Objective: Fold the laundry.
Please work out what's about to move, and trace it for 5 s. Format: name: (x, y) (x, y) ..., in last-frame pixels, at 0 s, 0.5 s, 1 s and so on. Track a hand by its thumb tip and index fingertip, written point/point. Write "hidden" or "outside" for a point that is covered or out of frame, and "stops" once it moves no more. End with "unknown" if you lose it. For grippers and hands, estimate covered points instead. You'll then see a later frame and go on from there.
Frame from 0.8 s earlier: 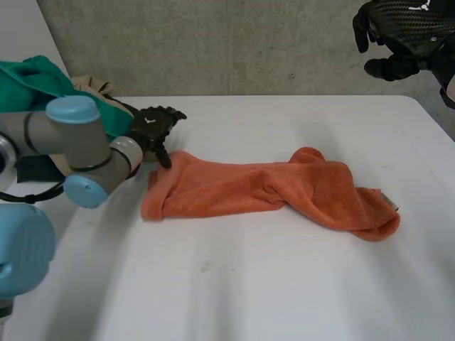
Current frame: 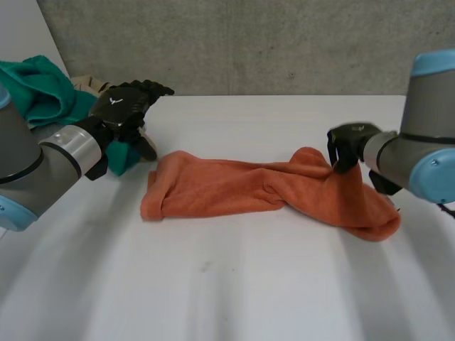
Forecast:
orange towel: (274, 191) (264, 178) (268, 149) (275, 115) (283, 82) (264, 126) (246, 171) (235, 186) (229, 182) (224, 178) (214, 159)
left robot hand: (153, 158)/(173, 92) (208, 188)/(225, 159) (215, 148)/(225, 126) (210, 89)/(213, 68) (205, 30)/(200, 10) (175, 107)/(179, 86) (145, 183)/(157, 162) (133, 187)/(145, 168) (133, 142)/(140, 126) (132, 97)/(135, 85) (130, 67)/(130, 53)
right robot hand: (337, 169)/(333, 163) (326, 110)/(321, 103) outside outside outside outside (353, 233)/(314, 175) (347, 233)/(310, 175) (337, 232)/(305, 174) (328, 231)/(300, 173) (330, 203)/(323, 174)

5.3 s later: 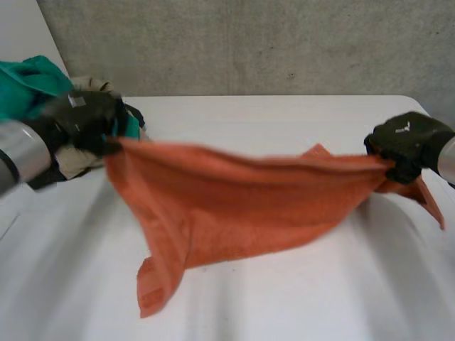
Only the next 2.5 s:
orange towel: (249, 203) (256, 57) (258, 107) (260, 158) (271, 195) (277, 217)
left robot hand: (119, 148)/(122, 134) outside outside (124, 170)/(124, 161) (122, 202)/(126, 191) (121, 221)/(127, 210)
right robot hand: (388, 174)/(373, 155) outside outside (392, 186)/(392, 175) (425, 204)/(416, 191) (444, 215)/(431, 200)

